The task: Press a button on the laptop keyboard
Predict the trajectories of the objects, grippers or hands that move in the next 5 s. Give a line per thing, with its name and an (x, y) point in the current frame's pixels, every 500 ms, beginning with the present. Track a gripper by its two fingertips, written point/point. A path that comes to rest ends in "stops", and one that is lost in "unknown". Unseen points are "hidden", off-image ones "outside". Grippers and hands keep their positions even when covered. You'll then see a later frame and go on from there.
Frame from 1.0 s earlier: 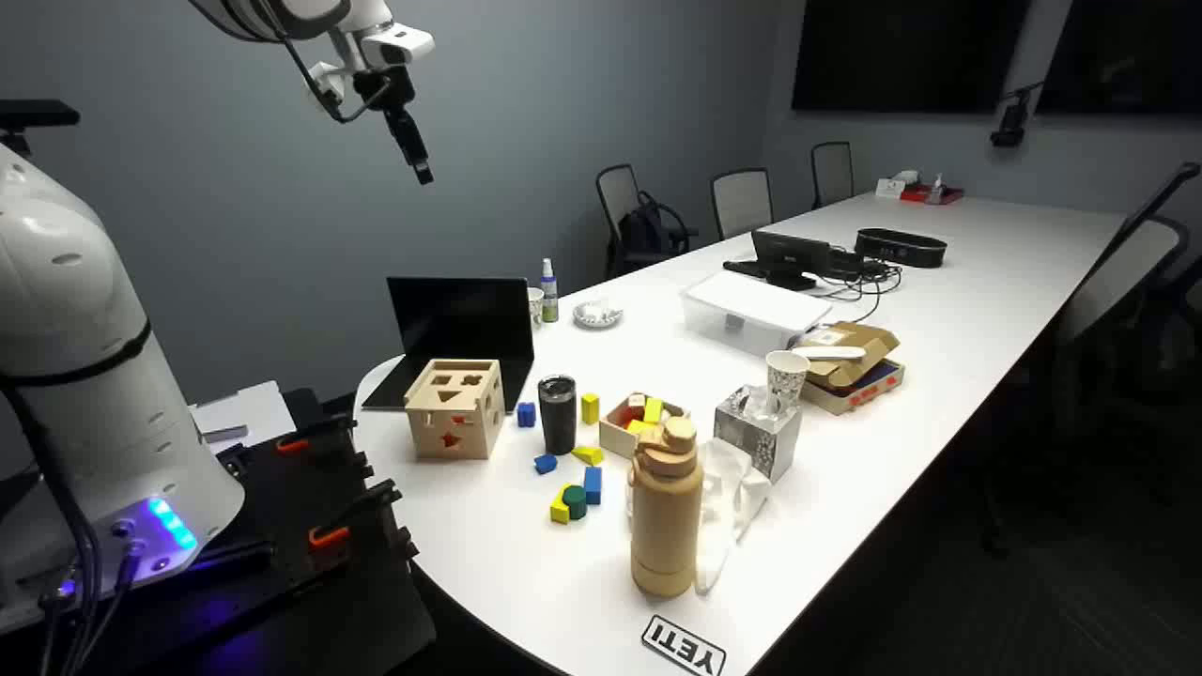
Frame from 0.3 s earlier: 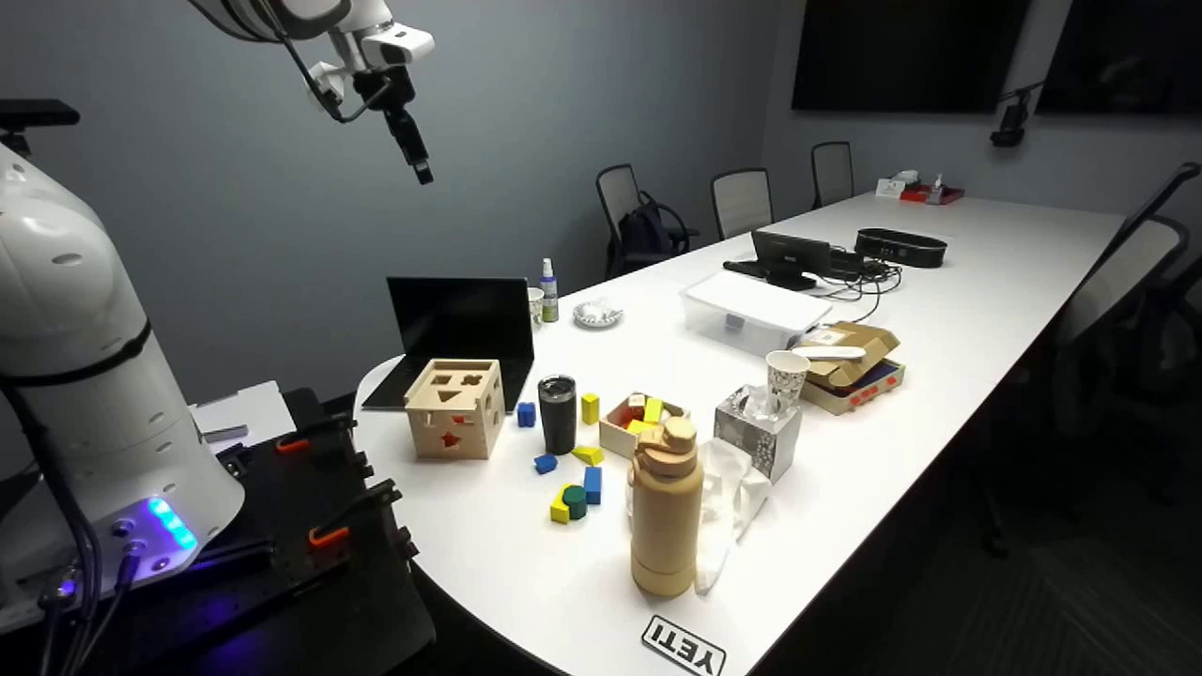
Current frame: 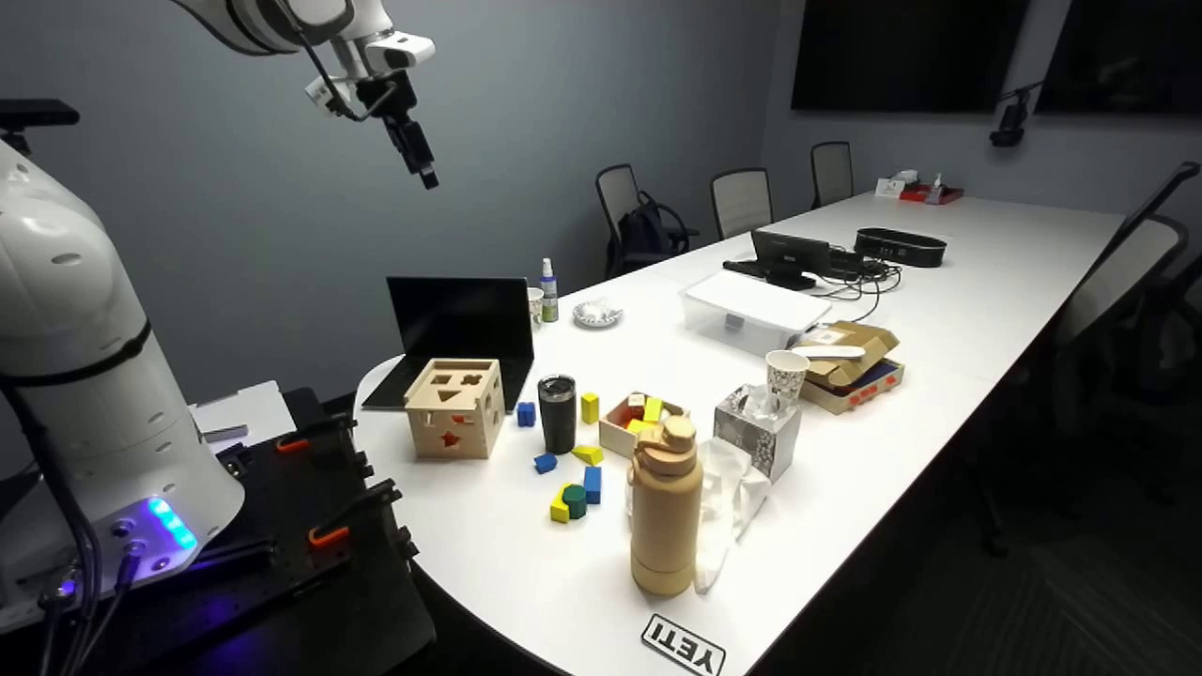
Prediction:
gripper: (434, 185)/(418, 171) (458, 229)/(431, 221) (477, 281)/(447, 274) (475, 322)/(444, 313) (469, 346)/(439, 336) (462, 360)/(446, 354) (454, 368)/(454, 367) (449, 375)/(449, 375) (449, 376)/(448, 376) (456, 367)/(456, 367) (480, 325)/(476, 323)

